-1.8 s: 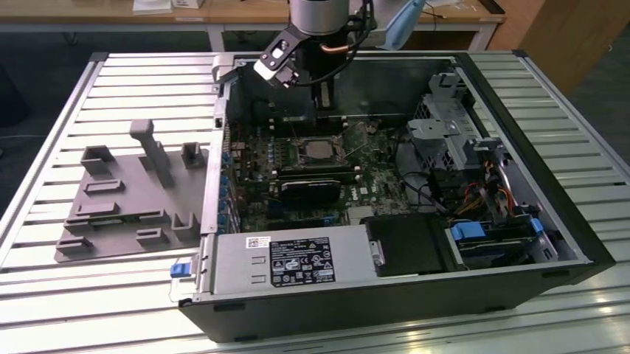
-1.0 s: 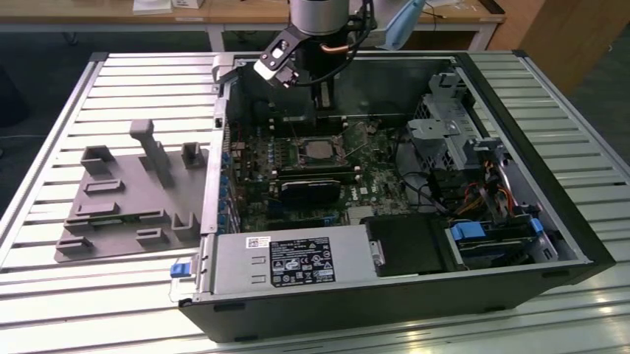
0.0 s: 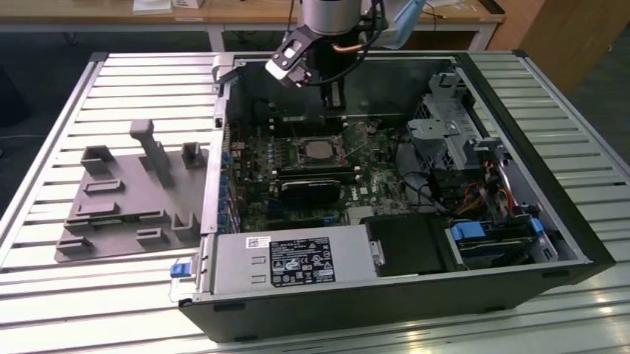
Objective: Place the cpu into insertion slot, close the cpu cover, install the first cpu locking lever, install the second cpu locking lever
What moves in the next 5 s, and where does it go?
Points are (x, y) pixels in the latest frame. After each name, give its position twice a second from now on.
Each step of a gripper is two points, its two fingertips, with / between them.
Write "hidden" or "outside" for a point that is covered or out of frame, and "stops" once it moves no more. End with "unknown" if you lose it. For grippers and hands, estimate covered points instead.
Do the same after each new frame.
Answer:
gripper: (331, 129)/(331, 129) (336, 129)/(336, 129) (341, 129)/(341, 129) (347, 129)/(347, 128) (354, 128)/(354, 128) (361, 128)/(361, 128) (368, 128)/(368, 128) (373, 128)/(373, 128) (374, 130)/(374, 130) stops

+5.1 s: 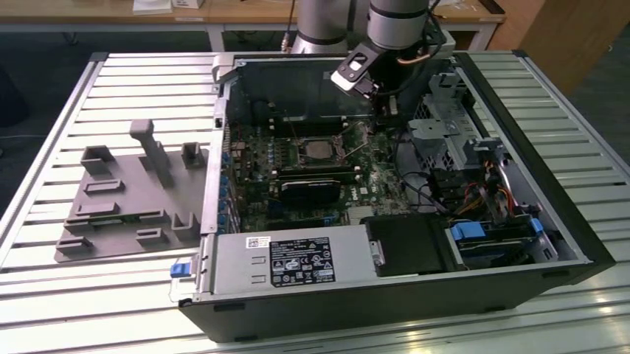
metal CPU socket cover: (353, 140) (353, 140) (353, 140) (353, 140) (353, 139) (351, 139) (351, 138) (349, 137) (346, 137) (344, 136) (341, 136)
gripper: (376, 135)/(376, 135) (376, 136)/(376, 136) (376, 136)/(376, 136) (372, 137)/(372, 137) (368, 137)/(368, 137) (365, 137)/(365, 137) (365, 137)/(365, 137) (363, 137)/(363, 137) (360, 137)/(360, 137) (356, 138)/(356, 138) (352, 138)/(352, 138)

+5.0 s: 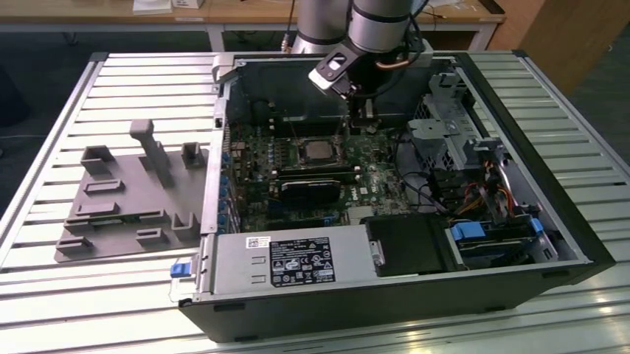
metal CPU socket cover: (341, 136) (338, 136) (334, 138) (320, 149) stops
gripper: (352, 138)/(352, 138) (349, 138)/(349, 138) (347, 138)/(347, 138) (344, 138)/(344, 138) (342, 138)/(342, 138) (336, 139)/(336, 138) (330, 140)/(330, 140) (330, 140)/(330, 140) (328, 141)/(328, 141) (326, 141)/(326, 141) (324, 144)/(324, 144)

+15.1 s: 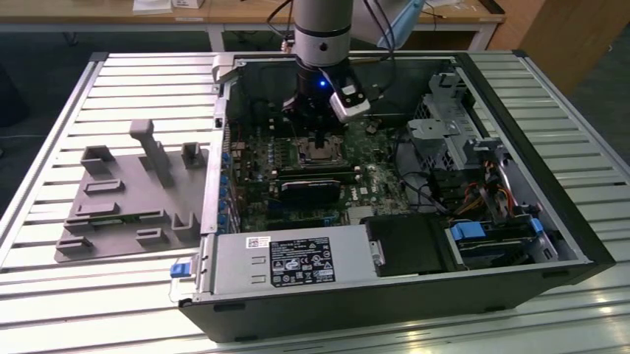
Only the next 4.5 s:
gripper: (320, 149)/(320, 149) (319, 148)/(319, 148) (317, 148)/(317, 148) (314, 149)/(314, 149) (311, 151)/(311, 151) (308, 153)/(308, 153) stops

